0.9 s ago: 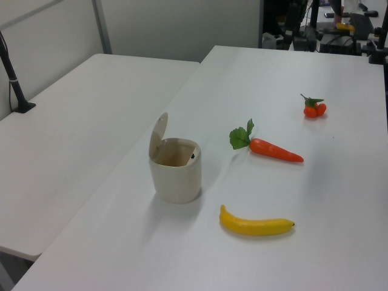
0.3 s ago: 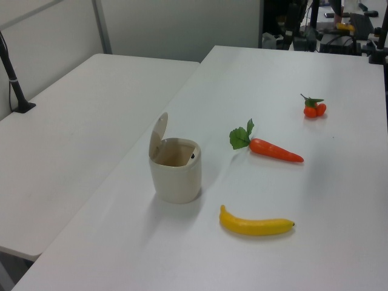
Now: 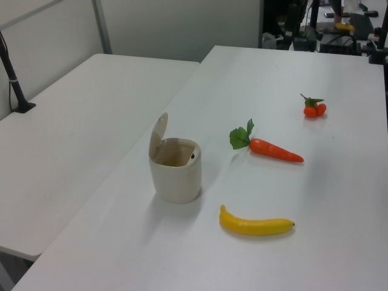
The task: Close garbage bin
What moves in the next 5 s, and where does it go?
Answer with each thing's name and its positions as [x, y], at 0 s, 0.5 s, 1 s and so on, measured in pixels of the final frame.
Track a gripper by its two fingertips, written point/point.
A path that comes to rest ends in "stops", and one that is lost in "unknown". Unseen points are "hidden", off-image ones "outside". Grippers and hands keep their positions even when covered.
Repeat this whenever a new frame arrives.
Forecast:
gripper: [294, 37]/[287, 45] [285, 51]/[281, 55] [281, 58]/[280, 59] [266, 70]/[266, 70] [230, 71]/[230, 71] [193, 86]/[193, 86] [164, 95]/[164, 95] [155, 115]/[155, 115] [157, 124]/[157, 124] [170, 139]/[170, 139] [182, 144]/[182, 144]

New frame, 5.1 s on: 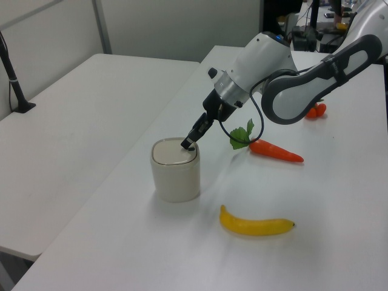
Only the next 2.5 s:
gripper: [184, 146]/[184, 146] [185, 147]/[184, 147] [194, 137]/[194, 137] [226, 103]/[225, 104] [284, 62]/[279, 70] [309, 45]/[302, 51]

